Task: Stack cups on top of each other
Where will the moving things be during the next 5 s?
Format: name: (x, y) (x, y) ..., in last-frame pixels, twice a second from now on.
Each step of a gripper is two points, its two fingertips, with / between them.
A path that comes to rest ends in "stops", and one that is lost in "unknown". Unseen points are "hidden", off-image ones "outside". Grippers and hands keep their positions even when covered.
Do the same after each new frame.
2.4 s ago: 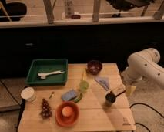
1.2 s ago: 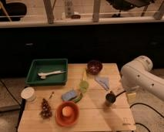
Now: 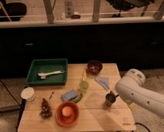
robot's right gripper: (134, 110)/(119, 93) (133, 110)/(116, 93) (133, 109)/(114, 95) (133, 108)/(114, 94) (134, 107)/(115, 94) (135, 106)/(115, 94) (134, 104)/(115, 94) (130, 103)/(115, 96) (129, 105)/(109, 94) (125, 104)/(107, 92) (122, 104)/(105, 92)

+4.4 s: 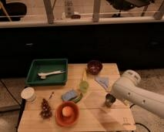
small metal cup: (110, 100) (110, 100) (110, 100) (110, 100) (110, 100) (110, 100) (110, 100) (108, 99) (106, 97) (103, 95) (100, 93)
robot's right gripper: (126, 104)/(108, 92) (123, 103)/(105, 91) (122, 105)/(105, 93) (121, 106)/(104, 93) (120, 107)/(104, 94) (118, 108)/(103, 95) (113, 105)/(107, 100) (110, 102)/(109, 101) (111, 99)/(110, 98) (108, 96)/(107, 95) (104, 93)/(103, 93)

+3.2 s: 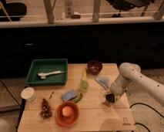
small metal cup: (110, 100) (107, 98) (104, 96) (102, 94) (99, 92) (96, 90) (93, 88) (91, 87) (88, 85) (85, 83) (83, 81)
robot's right gripper: (111, 103)/(108, 101) (111, 101)/(110, 100) (110, 98)/(109, 98) (107, 95)/(106, 94) (101, 92)/(100, 91) (96, 88)/(95, 87) (93, 86)/(92, 85) (89, 83)/(88, 83) (85, 83)/(84, 82) (83, 82)/(82, 82) (81, 82)/(81, 82)

